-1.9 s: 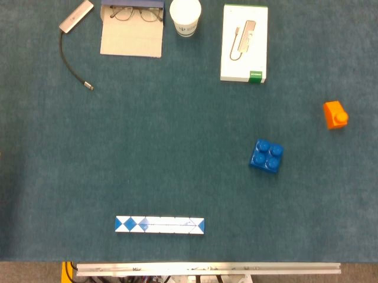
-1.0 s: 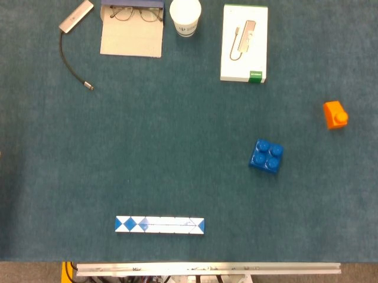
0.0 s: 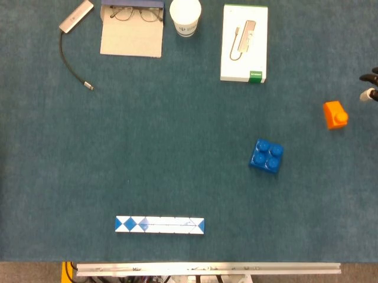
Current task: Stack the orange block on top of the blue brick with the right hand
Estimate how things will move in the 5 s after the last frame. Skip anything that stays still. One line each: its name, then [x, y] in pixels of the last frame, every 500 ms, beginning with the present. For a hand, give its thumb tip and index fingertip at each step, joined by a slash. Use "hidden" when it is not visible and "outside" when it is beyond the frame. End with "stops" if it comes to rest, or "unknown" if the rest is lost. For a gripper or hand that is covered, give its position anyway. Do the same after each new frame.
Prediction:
five-fingered robot hand: [377, 123]/[363, 98] [377, 119]/[366, 91] [377, 118]/[358, 90] [363, 124]/[337, 99] [359, 126]/[330, 103] [363, 122]/[333, 101] [364, 122]/[332, 102] [361, 122]/[327, 104] [357, 123]/[323, 105] [353, 123]/[319, 106] [350, 123]/[322, 110]

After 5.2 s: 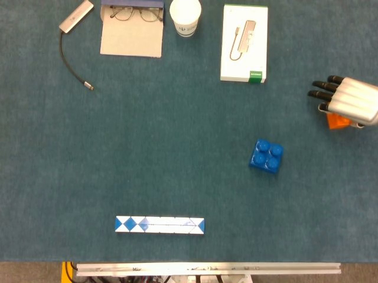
orange block: [338, 116] [340, 116] [341, 116] [342, 116] [341, 115] [333, 114] [316, 117] [297, 120] [279, 129] [268, 130] [266, 134]
five-fingered robot hand: [350, 123]/[326, 111] [350, 123]/[329, 112] [350, 124]/[330, 112] [350, 124]/[331, 112] [348, 123]/[332, 111] [342, 123]/[328, 110] [326, 126]/[311, 113] [308, 129]/[292, 118] [292, 137]/[273, 127] [278, 139]/[260, 128] [276, 143]/[259, 131]

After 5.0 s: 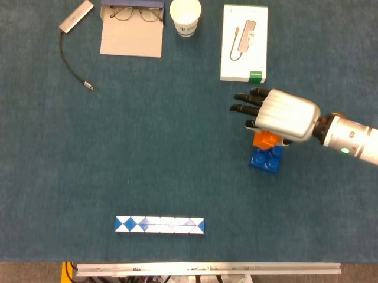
orange block: [266, 134] [265, 141] [263, 145] [262, 147] [262, 150] [264, 151] [266, 152] [264, 152] [265, 152] [265, 150] [266, 148]
five-fingered robot hand: [276, 143]/[259, 131] [275, 148]/[256, 137] [272, 152]/[254, 142] [271, 155]/[253, 146] [270, 158]/[253, 148] [272, 159]/[254, 149] [274, 160]/[257, 149] [272, 161]/[255, 150] [272, 160]/[256, 149] [272, 158]/[257, 148] [273, 155]/[241, 138]

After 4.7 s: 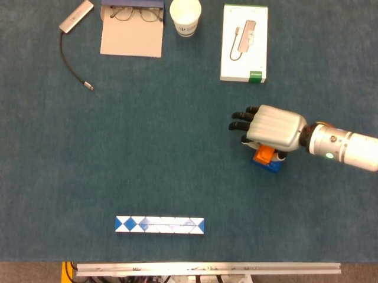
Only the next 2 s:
five-fingered robot hand: [272, 158]/[258, 147] [274, 153]/[230, 132] [277, 150]/[230, 128] [303, 138]/[260, 108] [364, 127]/[346, 91]

